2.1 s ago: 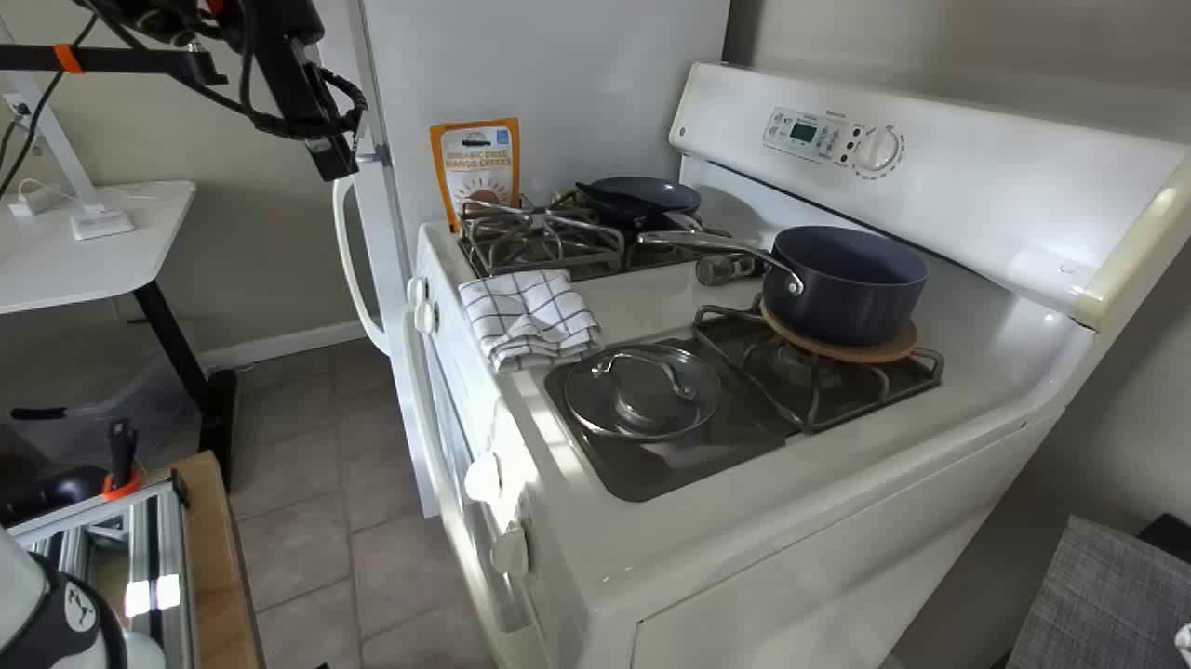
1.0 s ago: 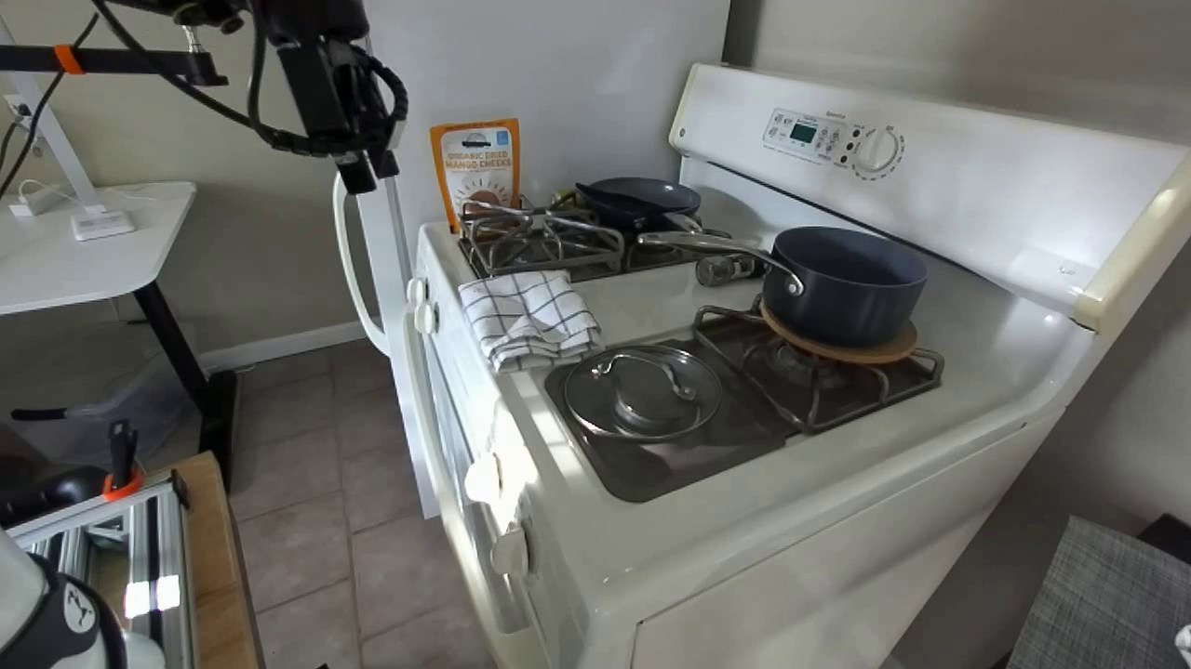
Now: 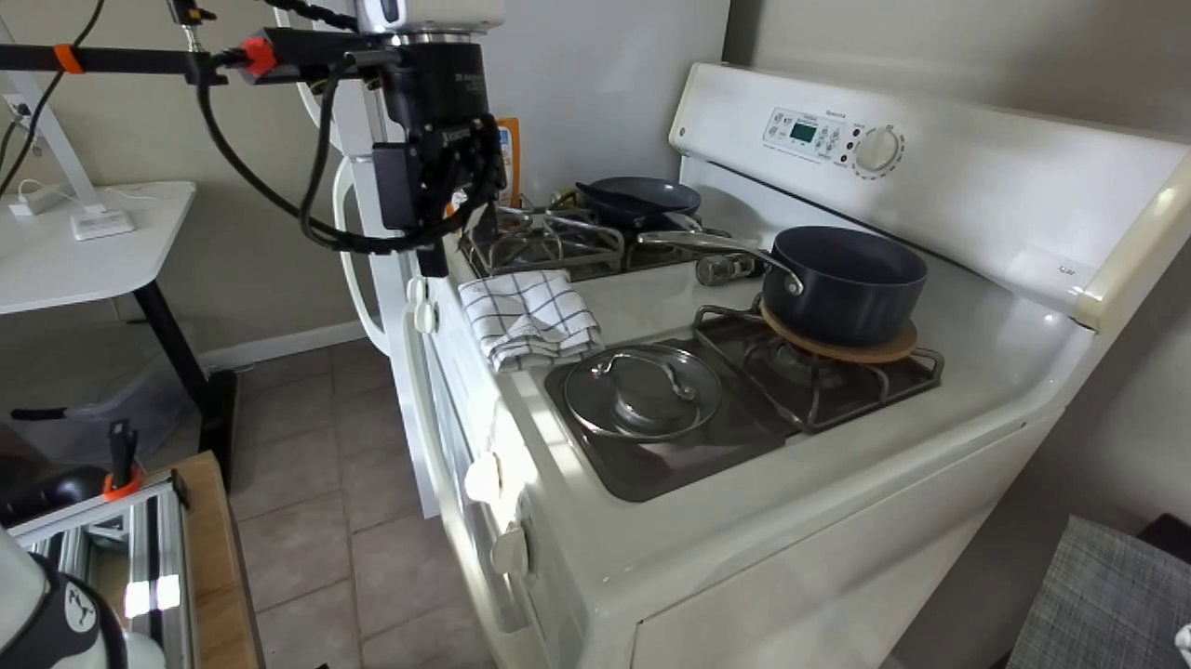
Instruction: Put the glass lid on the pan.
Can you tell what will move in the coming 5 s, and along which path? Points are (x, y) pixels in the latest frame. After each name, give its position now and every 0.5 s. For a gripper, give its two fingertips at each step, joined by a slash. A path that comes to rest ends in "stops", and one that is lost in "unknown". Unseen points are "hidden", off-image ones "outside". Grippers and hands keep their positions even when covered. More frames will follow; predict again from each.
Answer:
glass lid with metal handle: (642, 390) (642, 390) (642, 390) (642, 390) (642, 390) (642, 390) (642, 390) (642, 390) (644, 383) (646, 358) (635, 346)
gripper: (439, 278)/(486, 246) (483, 293)/(530, 261) (504, 330)/(553, 297) (518, 327)/(567, 292) (567, 344)/(610, 305) (596, 355)/(632, 320) (596, 369)/(628, 341) (615, 374)/(633, 358) (623, 367)/(630, 361) (633, 338)/(641, 331) (622, 327)/(629, 321)

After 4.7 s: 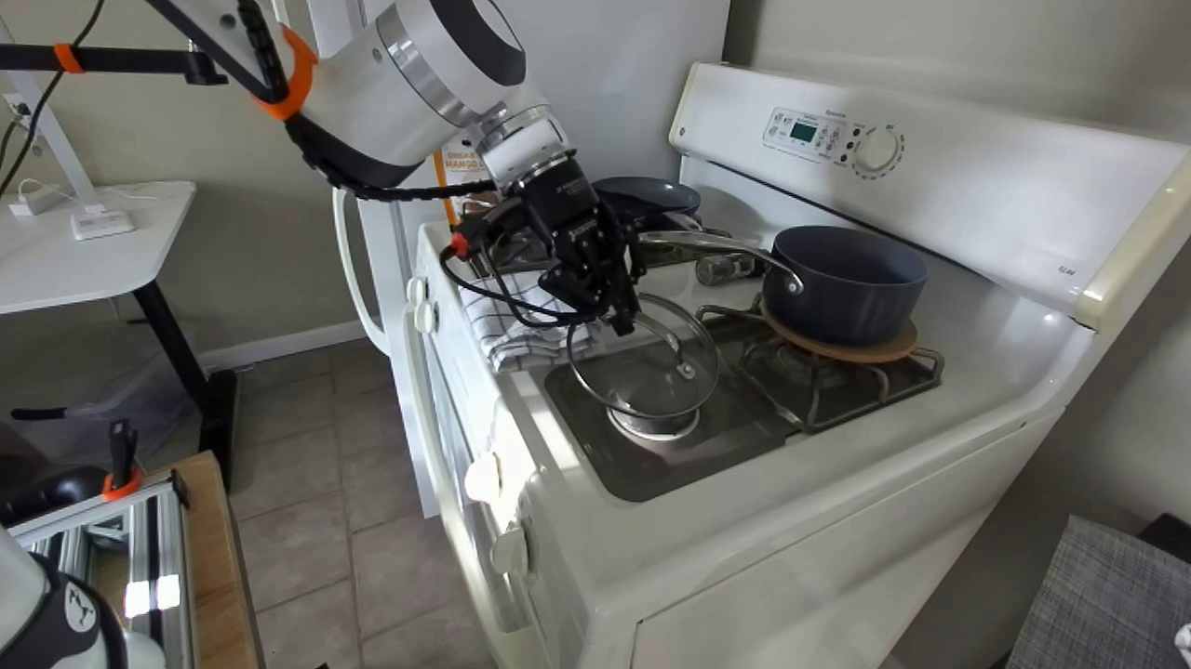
glass lid with metal handle: (644, 355) (629, 339) (599, 301) (582, 296) (572, 286) (565, 275) (562, 271) (562, 270) (560, 261) (570, 220) (590, 170)
round black burner cap: (651, 387) (645, 368) (638, 342) stops
gripper: (630, 333)/(638, 326) (614, 318)/(620, 312) (582, 286)/(586, 280) (581, 280)/(584, 274) (568, 254)/(570, 248) (552, 271)/(553, 261) (538, 277)/(542, 253) (545, 271)/(547, 263) (550, 264)/(552, 259) (563, 220)/(563, 215) (603, 143)/(601, 143)

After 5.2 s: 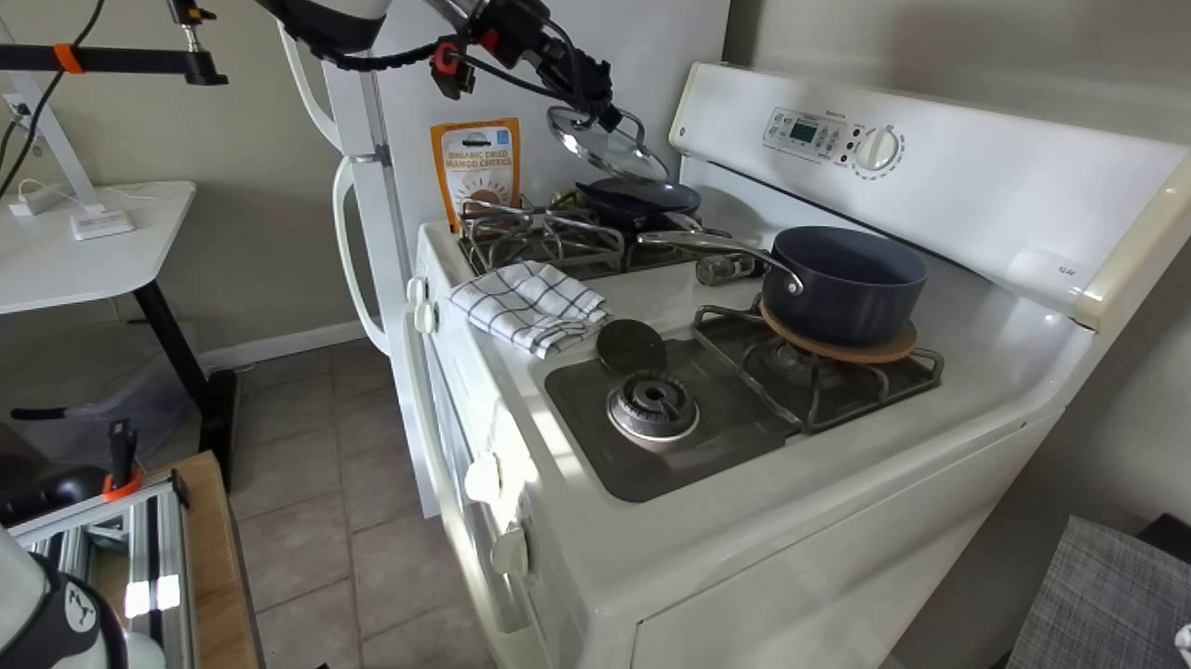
glass lid with metal handle: (607, 145) (608, 149) (617, 137) (626, 124) (623, 134) (620, 143) (629, 150) (642, 159) (641, 180) (642, 189) (642, 191)
gripper: (620, 124)/(618, 125) (622, 128)/(620, 129) (631, 117)/(629, 119) (637, 94)/(634, 97) (640, 116)/(636, 118) (631, 123)/(627, 124) (645, 129)/(641, 131) (650, 137)/(646, 139) (643, 157)/(639, 159) (643, 165)/(640, 167) (647, 169)/(644, 171)

